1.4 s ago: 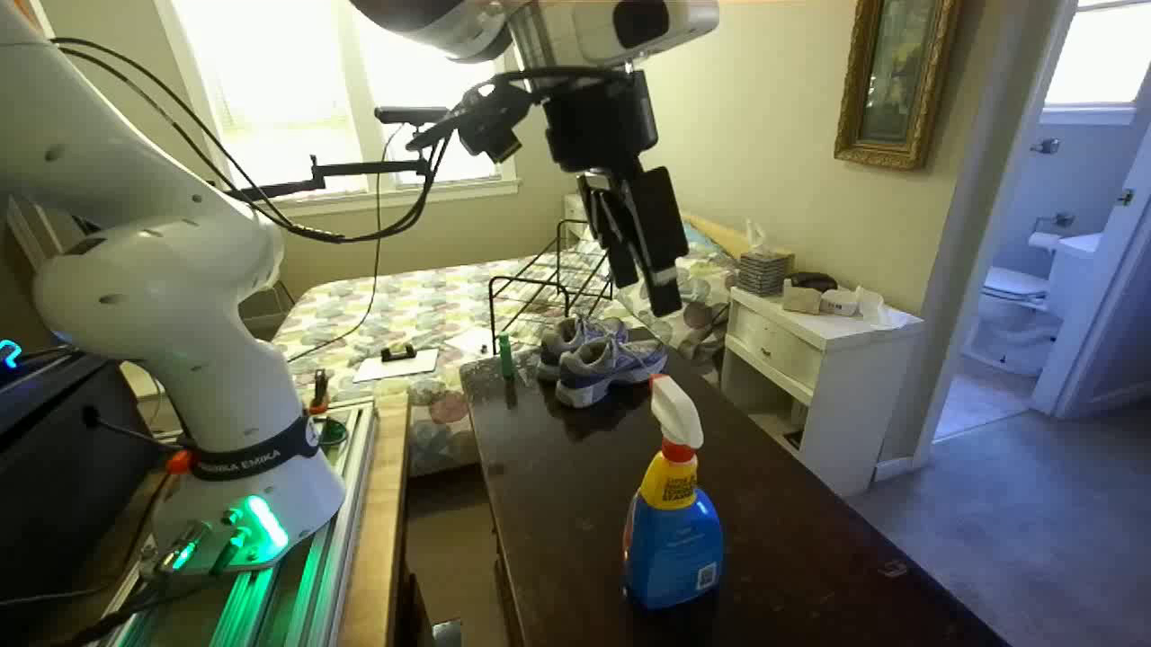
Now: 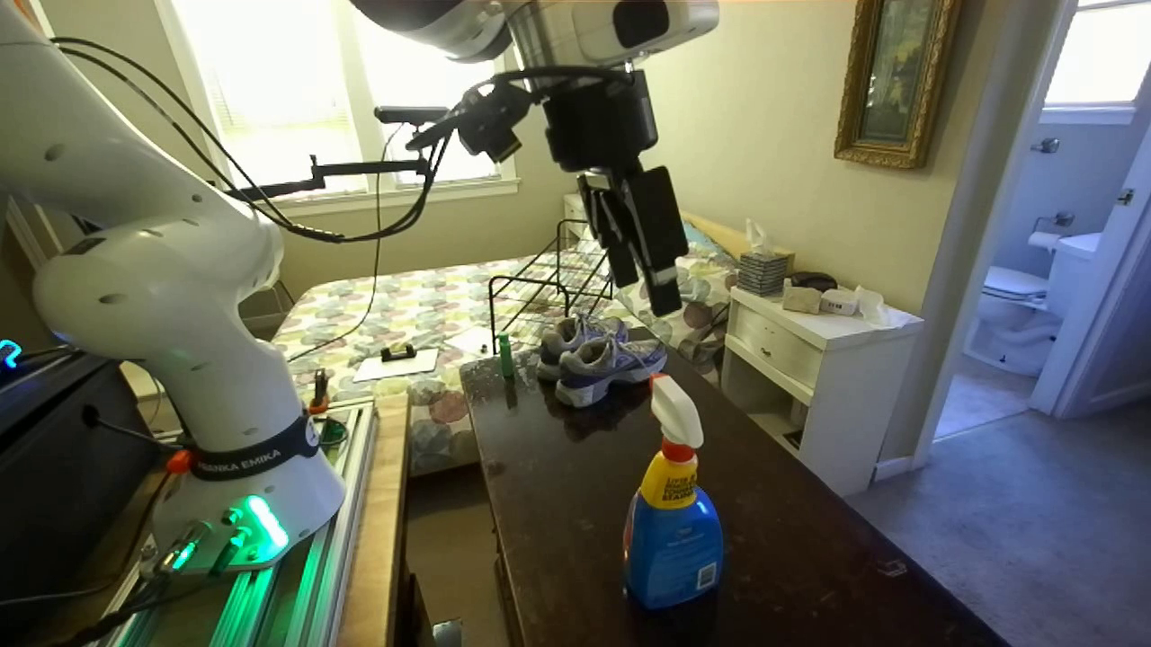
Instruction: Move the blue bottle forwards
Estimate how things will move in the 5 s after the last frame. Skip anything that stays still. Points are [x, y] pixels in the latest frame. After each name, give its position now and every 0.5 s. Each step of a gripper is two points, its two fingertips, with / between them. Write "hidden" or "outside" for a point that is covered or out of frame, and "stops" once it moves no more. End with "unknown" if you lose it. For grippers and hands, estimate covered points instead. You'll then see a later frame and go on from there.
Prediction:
gripper: [669, 311]/[632, 287] [669, 311]/[632, 287] [670, 311]/[631, 287] [658, 350]/[594, 327] [665, 354]/[587, 341] [666, 342]/[586, 335] [682, 343]/[604, 342] [724, 360]/[642, 356] [724, 365]/[642, 363] [697, 415]/[614, 416] [677, 438]/[624, 440]

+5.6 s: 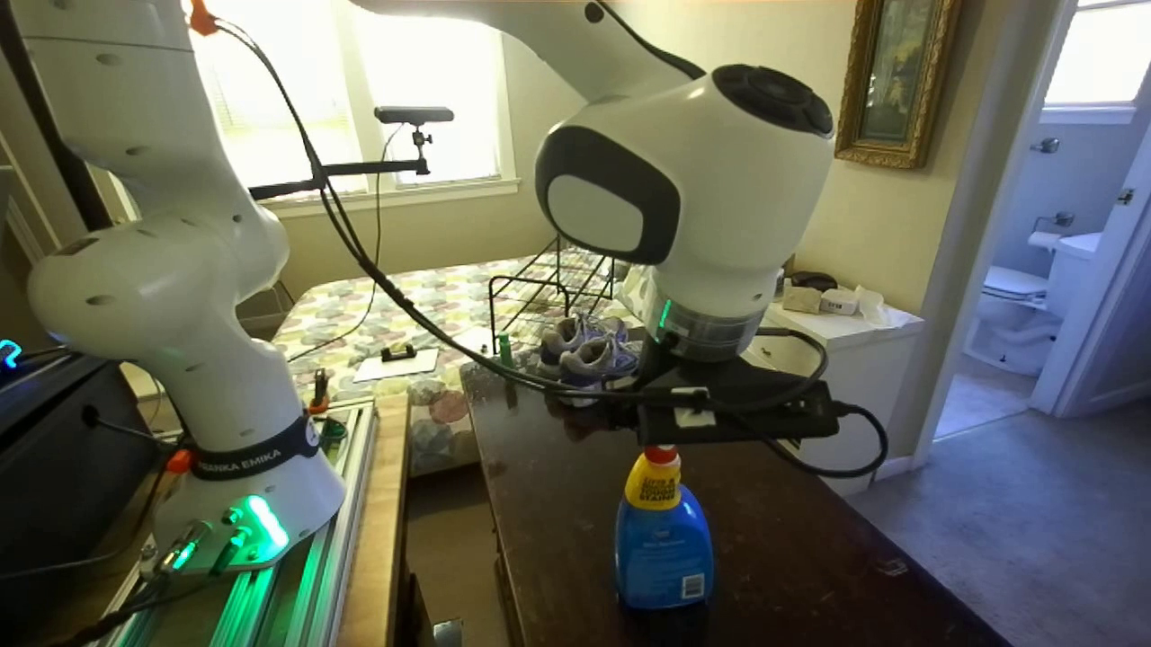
blue spray bottle: [662, 510] [746, 453] [767, 446] [802, 473] [808, 485] [814, 497] stops
gripper: [672, 443]/[638, 445] [746, 385]/[716, 391] [762, 374]/[736, 378] [823, 386]/[798, 393] [838, 400]/[813, 407] [833, 423]/[806, 430] [879, 377]/[820, 393] [909, 314]/[816, 325] [883, 353]/[759, 345] [833, 382]/[714, 364] [788, 435]/[687, 395]

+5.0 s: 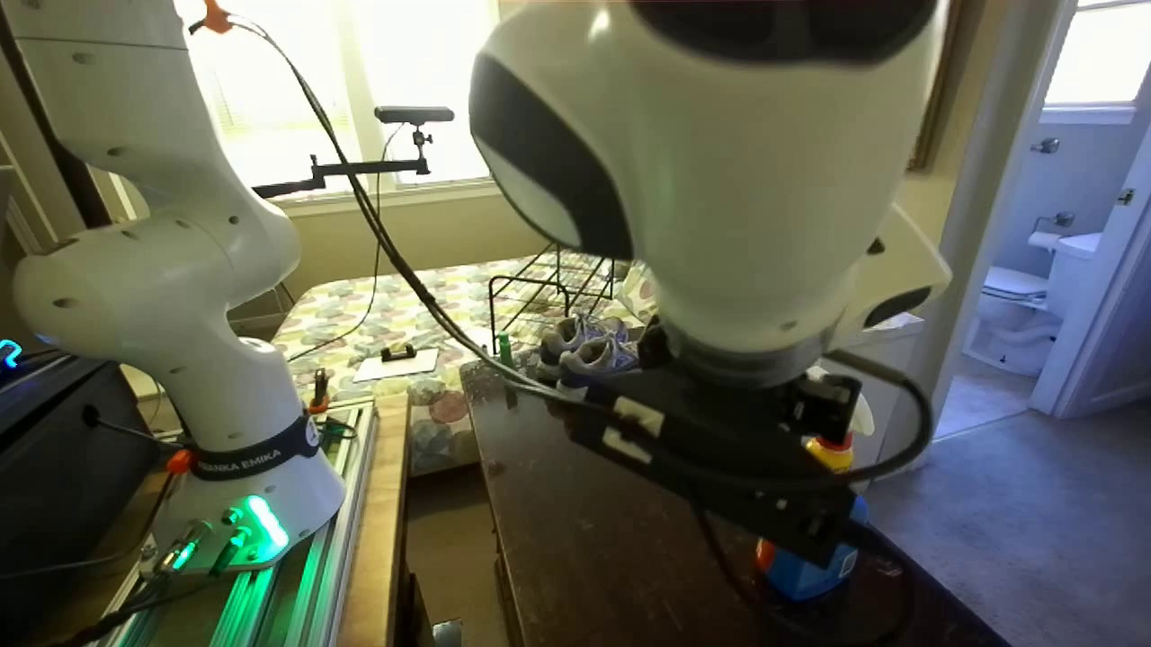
gripper: [788, 435]/[687, 395] [763, 478]/[681, 425] [796, 476]/[719, 413] [799, 485]/[733, 415] [784, 462]/[724, 402] [790, 490]/[729, 426] [791, 488]/[730, 425] [780, 474]/[726, 411] [779, 467]/[728, 405] [799, 457]/[747, 397] [808, 450]/[756, 392]

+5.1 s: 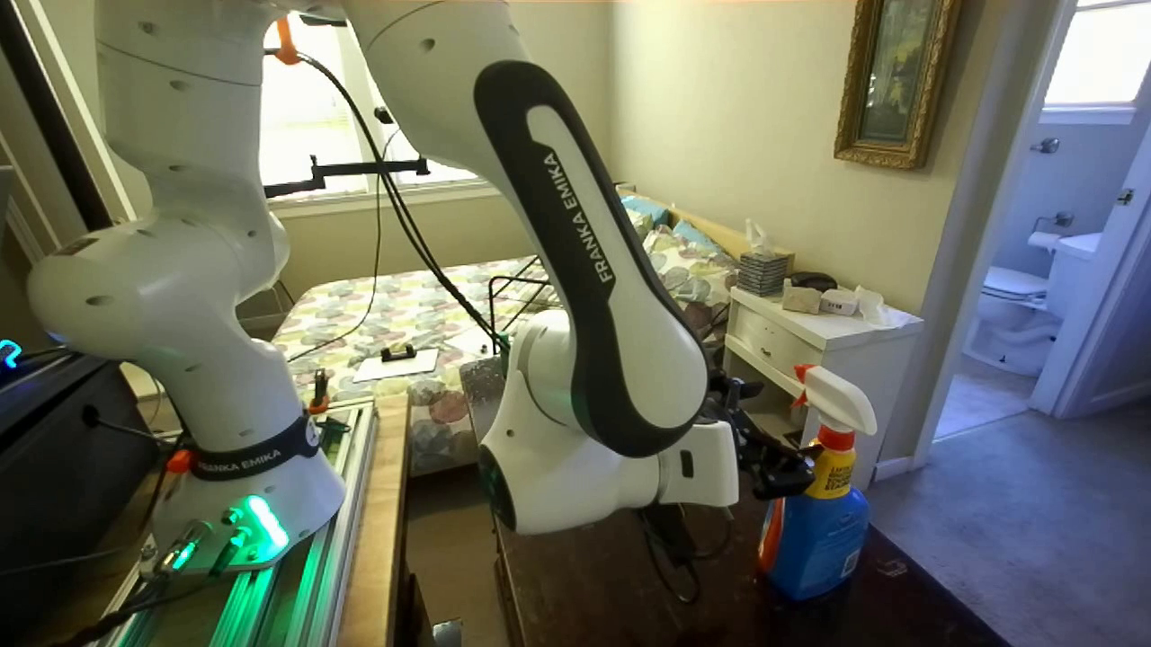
gripper: [808, 450]/[756, 392] [808, 450]/[756, 392] [808, 450]/[756, 392] [808, 450]/[756, 392] [809, 453]/[757, 394] [816, 450]/[764, 390] [850, 452]/[793, 391] [870, 452]/[813, 392] [882, 450]/[826, 392] [880, 430]/[848, 398] [865, 421]/[862, 418]

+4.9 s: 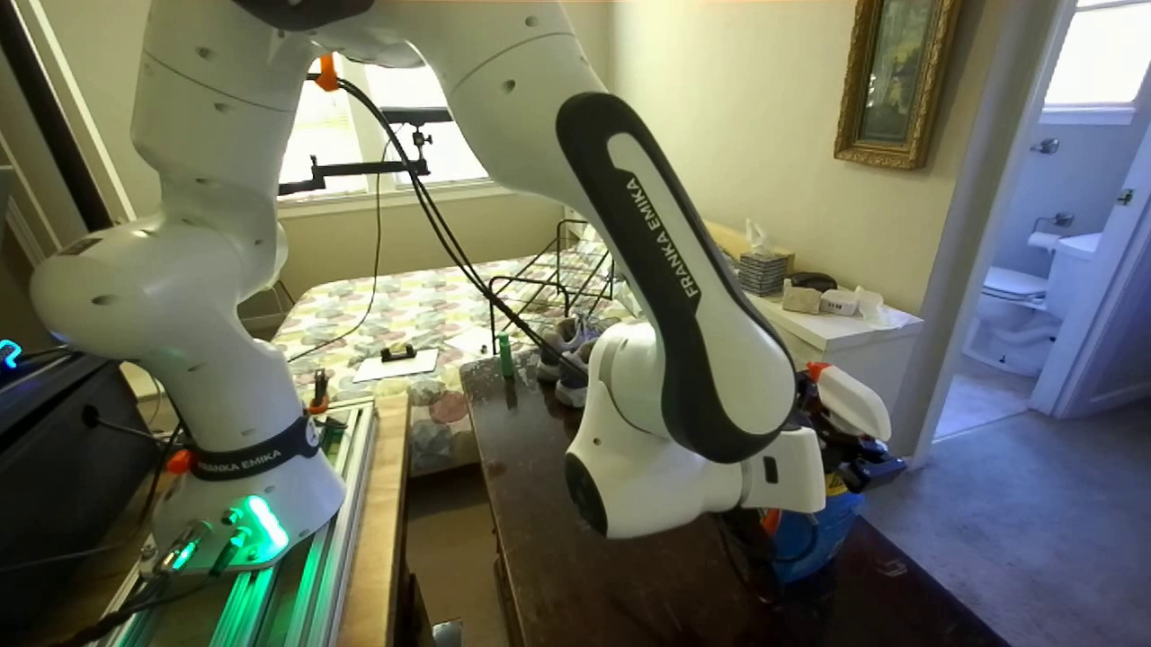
blue spray bottle: [820, 489] [814, 483] [808, 477] [804, 476] [804, 494] [804, 506] [804, 495] [795, 496] stops
gripper: [872, 424]/[860, 412] [868, 423]/[855, 411] [875, 435]/[831, 393] [857, 429]/[802, 376] [826, 414]/[773, 365] [826, 425]/[771, 376] [830, 413]/[772, 367] [809, 423]/[748, 380] [812, 449]/[745, 401] [812, 484]/[746, 432] [824, 508]/[751, 458]

